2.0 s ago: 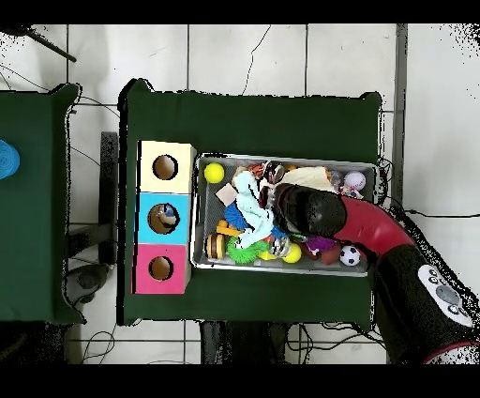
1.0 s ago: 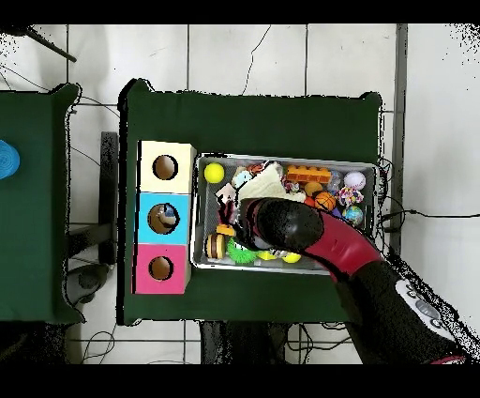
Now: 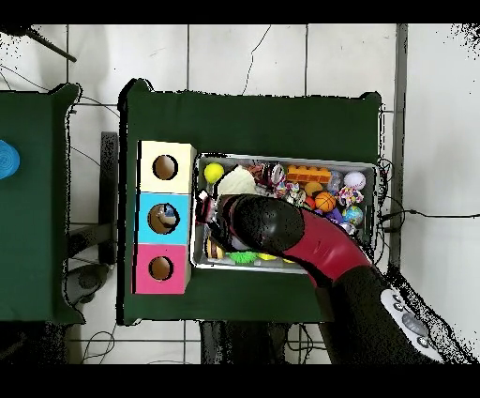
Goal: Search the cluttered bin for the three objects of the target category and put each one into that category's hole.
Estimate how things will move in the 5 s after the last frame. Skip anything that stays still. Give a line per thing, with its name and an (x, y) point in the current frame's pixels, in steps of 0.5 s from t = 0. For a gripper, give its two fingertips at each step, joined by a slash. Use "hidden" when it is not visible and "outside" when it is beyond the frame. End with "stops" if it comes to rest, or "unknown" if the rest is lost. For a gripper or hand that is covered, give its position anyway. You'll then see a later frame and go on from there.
gripper: (211, 208)/(211, 208) (205, 212)/(205, 212) (198, 213)/(214, 215) (217, 221)/(233, 219) (247, 210)/(263, 205) (257, 207)/(272, 201) (258, 206)/(271, 198) (294, 201)/(309, 196) (316, 204)/(333, 199) (311, 209)/(324, 200) (312, 214)/(322, 205)

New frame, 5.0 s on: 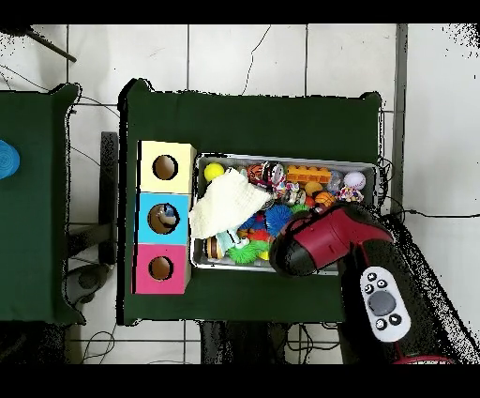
blue spiky ball: (280, 220) (280, 220) (280, 220) (280, 220) (278, 219) (276, 216) (268, 212) (255, 222) (247, 235) (254, 240) hidden
green spiky ball: (301, 220) (301, 220) (301, 220) (301, 220) (299, 222) (298, 223) (295, 224) hidden (290, 216) (295, 212) (303, 203)
purple spiky ball: hidden hidden (323, 235) (323, 233) (322, 232) (322, 234) (321, 235) hidden (324, 216) (325, 215) hidden
small basketball: (325, 201) (325, 201) (324, 200) (319, 196) (311, 192) (299, 189) (289, 191) (300, 196) (303, 197) (305, 195) (314, 188)
long orange brick: (309, 175) (309, 175) (309, 175) (306, 174) (301, 172) (295, 170) (292, 165) (294, 168) stops
yellow ball: hidden (291, 253) (291, 253) (291, 253) (291, 253) (291, 253) (292, 253) (292, 253) (292, 253) (302, 254) (317, 256)
gripper: (312, 214)/(322, 205) (341, 218)/(353, 211) (348, 212)/(362, 208) (337, 200)/(350, 198) (329, 193)/(342, 193) (317, 188)/(329, 190) (289, 204)/(300, 208) (259, 212)/(271, 216) (247, 230)/(260, 232) (269, 236)/(283, 233) (299, 234)/(312, 230)

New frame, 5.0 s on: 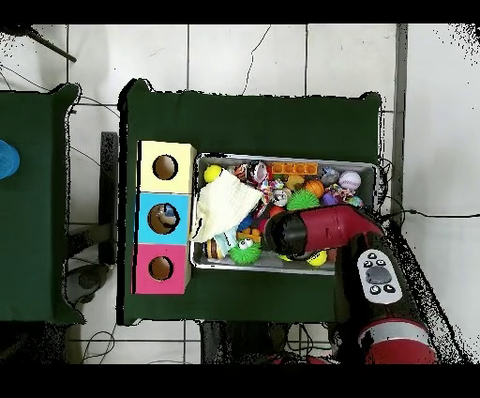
blue spiky ball: hidden hidden (304, 227) (308, 223) (306, 223) (295, 222) (284, 215) (277, 210) (273, 211) (269, 215) (262, 225)
crushed silver can: hidden hidden hidden (317, 244) (314, 243) (301, 242) (297, 239) (296, 238) (296, 238) (296, 238) hidden
gripper: (299, 234)/(312, 230) (313, 233)/(326, 228) (326, 232)/(339, 228) (329, 226)/(344, 224) (324, 225)/(338, 226) (311, 225)/(325, 227) (302, 216)/(315, 217) (292, 201)/(306, 201) (278, 198)/(292, 197) (274, 206)/(288, 206) (266, 223)/(280, 224)

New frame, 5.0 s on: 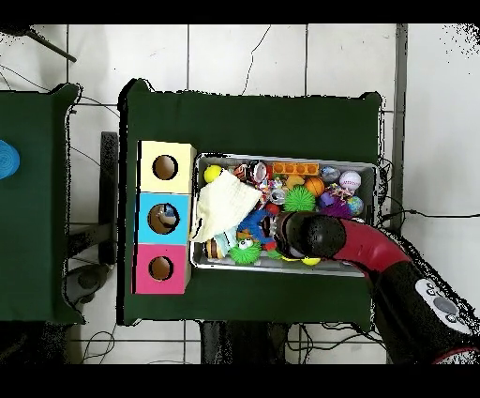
green spiky ball: (299, 201) (299, 201) (299, 201) (299, 201) (299, 201) (299, 201) (299, 201) (299, 201) (296, 201) (285, 197) (275, 196)
purple spiky ball: (335, 209) (335, 210) (335, 211) (334, 213) (333, 215) (333, 215) (335, 214) (338, 214) (339, 210) (333, 204) (323, 218)
small basketball: (313, 186) (313, 186) (313, 186) (313, 186) (313, 186) (313, 186) (313, 186) (313, 186) (312, 185) (306, 178) (310, 181)
gripper: (262, 228)/(276, 229) (274, 245)/(288, 242) (307, 250)/(320, 245) (329, 249)/(342, 242) (332, 242)/(344, 236) (329, 233)/(341, 228) (331, 233)/(344, 230) (326, 228)/(338, 229) (316, 215)/(329, 216) (286, 202)/(299, 200) (267, 206)/(280, 202)

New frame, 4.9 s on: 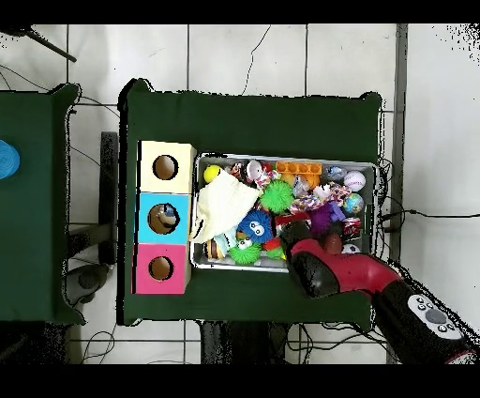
green spiky ball: (276, 196) (271, 197) (274, 203) stops
gripper: (274, 204)/(287, 201) (264, 206)/(278, 203) (269, 217)/(282, 215) (280, 236)/(294, 234) (291, 233)/(305, 232) (292, 227)/(307, 227) (302, 210)/(317, 210) (308, 180)/(324, 179) (311, 162)/(327, 161) (306, 172)/(322, 171) (308, 177)/(323, 177)

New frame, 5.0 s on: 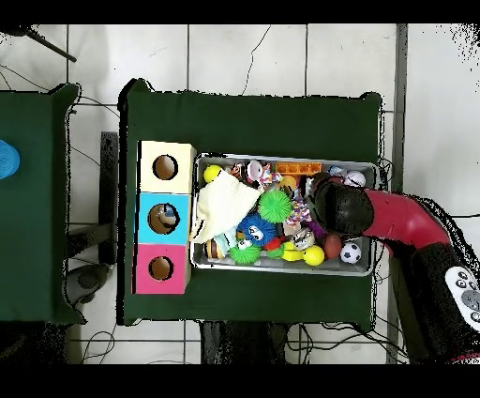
gripper: (308, 177)/(323, 177) (311, 177)/(326, 178) (310, 172)/(325, 174) (309, 170)/(324, 172) (303, 172)/(318, 174) (290, 177)/(304, 179) (292, 183)/(307, 184) (296, 185)/(311, 186) (300, 185)/(315, 185) stops

